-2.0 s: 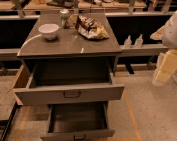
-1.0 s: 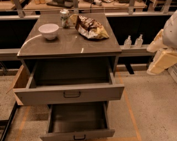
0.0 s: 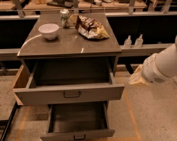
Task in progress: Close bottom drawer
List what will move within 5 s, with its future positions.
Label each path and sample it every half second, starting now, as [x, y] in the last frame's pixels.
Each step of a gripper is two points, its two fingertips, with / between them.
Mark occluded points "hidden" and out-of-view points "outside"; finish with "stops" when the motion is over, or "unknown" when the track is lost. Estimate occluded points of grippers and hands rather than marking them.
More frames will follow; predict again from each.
robot gripper with yellow fingers: [129, 80]/[129, 83] [123, 86]/[123, 89] [118, 97]/[117, 100] [108, 117]/[108, 120] [99, 131]/[99, 134] [95, 135]/[94, 138] [92, 136]/[91, 139] [92, 137]/[92, 140] [94, 139]/[93, 140] [96, 138]/[96, 140] [98, 137]/[98, 140]

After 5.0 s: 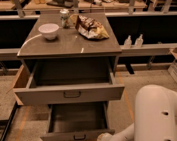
gray drawer with black handle: [78, 121] [78, 121] [78, 121] [78, 120] [78, 118] [78, 115] [78, 111] [78, 107] [78, 104] [78, 102] [77, 100]
robot gripper with yellow fingers: [98, 137]/[98, 140] [100, 137]/[99, 139] [100, 136]/[99, 138] [101, 134]/[100, 137] [101, 132]/[100, 134] [101, 127]/[100, 129] [101, 121]/[100, 123] [100, 116]/[99, 118] [99, 113]/[98, 115] [99, 111]/[98, 113] [98, 108]/[97, 110]

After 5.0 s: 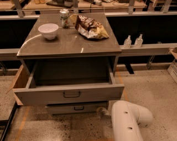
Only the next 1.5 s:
robot gripper with yellow fingers: [98, 108]/[97, 110] [98, 110]/[97, 112] [100, 117]/[98, 119] [101, 123]/[99, 125]

